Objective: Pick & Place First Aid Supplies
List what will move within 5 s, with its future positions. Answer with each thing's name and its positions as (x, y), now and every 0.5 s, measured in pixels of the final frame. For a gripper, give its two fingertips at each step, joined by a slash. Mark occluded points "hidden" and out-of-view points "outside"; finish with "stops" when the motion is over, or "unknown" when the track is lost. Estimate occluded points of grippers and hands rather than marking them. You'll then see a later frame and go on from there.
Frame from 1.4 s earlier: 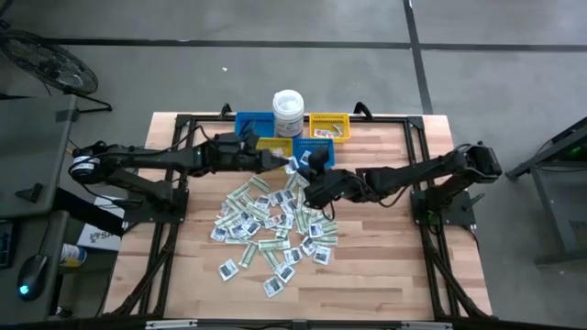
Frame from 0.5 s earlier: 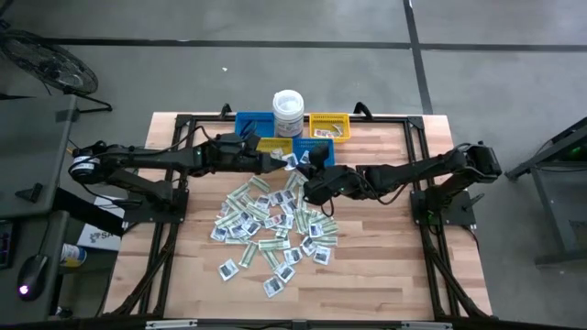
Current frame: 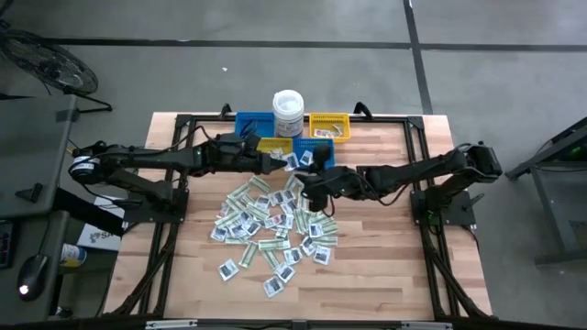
square white wipe packet: (291, 161) (278, 145) (266, 128) (262, 123) (260, 130) stops
robot's left gripper: (287, 163)/(287, 163) (272, 142)/(272, 142) (257, 122)/(257, 122) (260, 123)/(260, 123) (257, 121)/(259, 121) (256, 119)/(259, 119) (254, 129)/(257, 130) (263, 149)/(267, 151) (269, 171)/(271, 175) (256, 171)/(258, 176) (252, 173)/(253, 178)
robot's right gripper: (296, 173)/(296, 168) (319, 153)/(324, 143) (336, 140)/(342, 131) (339, 131)/(346, 124) (340, 130)/(348, 122) (339, 132)/(347, 125) (336, 140)/(343, 132) (337, 178)/(342, 171) (334, 205)/(341, 199) (333, 209)/(340, 205) (328, 216)/(335, 212)

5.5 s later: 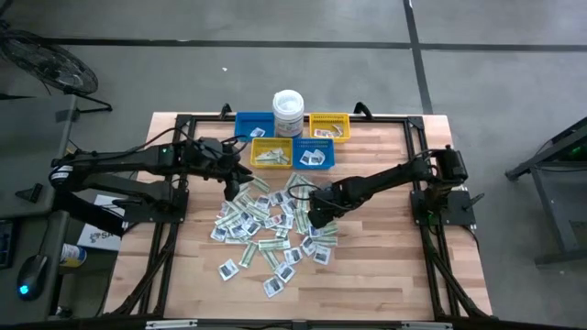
wrapped bandage strip: hidden hidden hidden (307, 182) (297, 177) (293, 169) (292, 165) (287, 163) (288, 163) (288, 163) (279, 159)
robot's left gripper: (252, 173)/(253, 178) (252, 173)/(253, 178) (252, 173)/(253, 178) (252, 172)/(254, 178) (261, 167)/(263, 172) (274, 166)/(276, 172) (279, 163)/(281, 171) (282, 163)/(284, 171) (282, 164)/(283, 166) (283, 166)/(283, 166) (270, 160)/(270, 160)
robot's right gripper: (326, 216)/(332, 213) (328, 216)/(332, 214) (331, 216)/(331, 215) (326, 198)/(327, 198) (310, 176)/(310, 176) (303, 162)/(303, 162) (303, 158)/(303, 158) (298, 156)/(298, 156) (298, 159)/(298, 159) (298, 158)/(299, 157) (314, 144)/(320, 136)

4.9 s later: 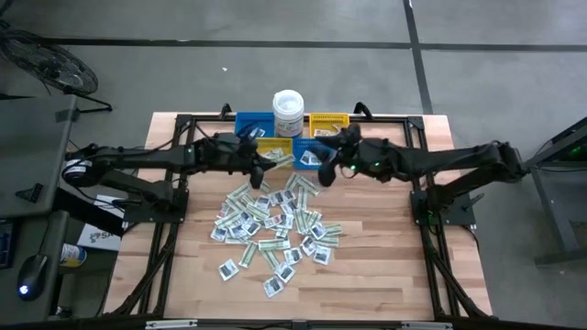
wrapped bandage strip: (283, 161) (266, 151) stops
robot's left gripper: (275, 163)/(275, 163) (260, 153)/(260, 153) (263, 154)/(263, 154) (264, 153)/(266, 155) (259, 144)/(263, 148) (257, 147)/(260, 151) (260, 166)/(263, 171) (262, 179)/(265, 184) stops
robot's right gripper: (309, 146)/(315, 138) (322, 143)/(329, 134) (324, 145)/(331, 137) (324, 145)/(332, 138) (327, 157)/(334, 149) (321, 181)/(323, 170) (317, 198)/(315, 188) (319, 197)/(317, 188) (314, 197)/(312, 189) (320, 201)/(318, 193) (322, 200)/(322, 196)

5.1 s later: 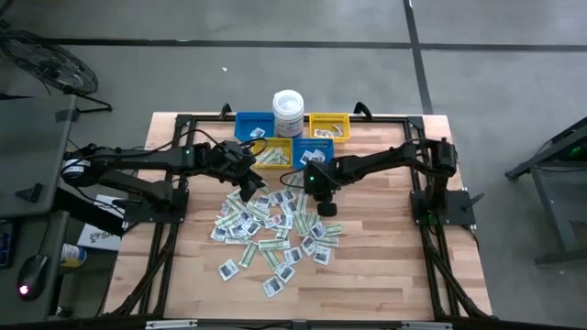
wrapped bandage strip: (308, 185) (306, 186) (305, 186) (301, 186) (294, 185) (292, 183) (287, 178) (287, 178) (283, 169) (279, 159) (277, 156)
robot's left gripper: (262, 179)/(265, 185) (262, 179)/(265, 185) (271, 174)/(273, 179) (279, 173)/(279, 180) (284, 177)/(282, 185) (283, 182)/(280, 190) (284, 177)/(282, 186) (283, 179)/(283, 181) (283, 179)/(283, 179) (272, 158)/(272, 158) (271, 156)/(271, 156)
robot's right gripper: (322, 200)/(322, 197) (323, 193)/(323, 193) (321, 183)/(321, 183) (310, 188)/(310, 188) (304, 185)/(304, 185) (304, 180)/(304, 180) (299, 180)/(299, 180) (298, 180)/(298, 180) (298, 180)/(299, 176) (301, 171)/(304, 160) (301, 170)/(304, 160)

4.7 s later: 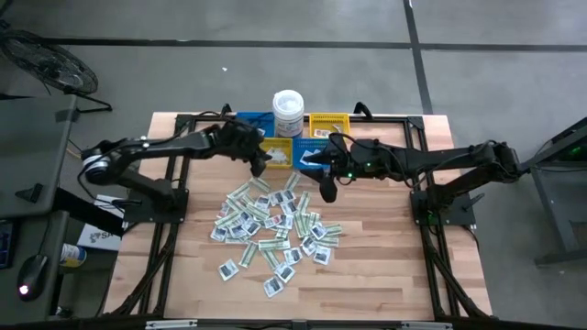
wrapped bandage strip: (300, 225) (300, 225) (300, 225) (300, 225) (300, 225) (300, 225) (299, 222) (297, 219) (296, 215) (297, 206) (303, 219)
robot's left gripper: (271, 157)/(271, 157) (270, 154)/(270, 154) (266, 147)/(270, 152) (266, 159)/(269, 165) (262, 175)/(265, 181) (259, 189)/(261, 197) (258, 194)/(261, 202) (258, 194)/(261, 201) (259, 193)/(261, 201) (265, 188)/(268, 195) (266, 187)/(268, 195)
robot's right gripper: (301, 171)/(304, 161) (302, 171)/(305, 161) (303, 173)/(307, 163) (312, 198)/(313, 187) (301, 217)/(301, 207) (301, 223)/(300, 213) (302, 220)/(301, 213) (301, 219)/(301, 214) (299, 214)/(299, 214) (296, 193)/(296, 193) (305, 214)/(305, 214)

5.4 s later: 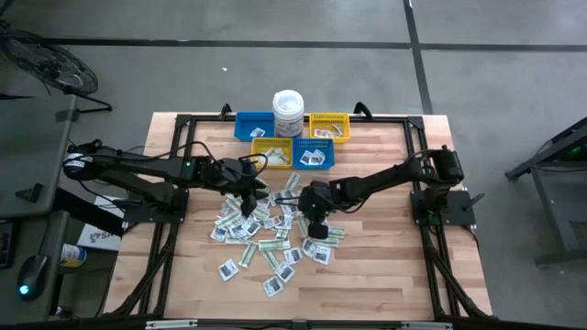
wrapped bandage strip: (303, 224) (302, 225) (301, 225) (300, 226) (298, 221) (296, 215) (294, 209) (290, 191) (286, 174) (283, 171) (280, 171)
robot's left gripper: (266, 187)/(268, 195) (266, 187)/(268, 195) (265, 187)/(268, 195) (265, 187)/(268, 195) (265, 187)/(268, 195) (265, 187)/(268, 195) (266, 187)/(269, 194) (272, 179)/(275, 186) (273, 169)/(277, 176) (274, 170)/(278, 178) (277, 175)/(277, 176)
robot's right gripper: (305, 217)/(305, 216) (303, 219)/(303, 216) (301, 223)/(301, 216) (300, 220)/(300, 220) (296, 216)/(296, 215) (297, 217)/(297, 216) (295, 206)/(295, 206) (295, 167)/(295, 167) (292, 165)/(292, 165) (287, 166)/(287, 166) (286, 168)/(286, 168)

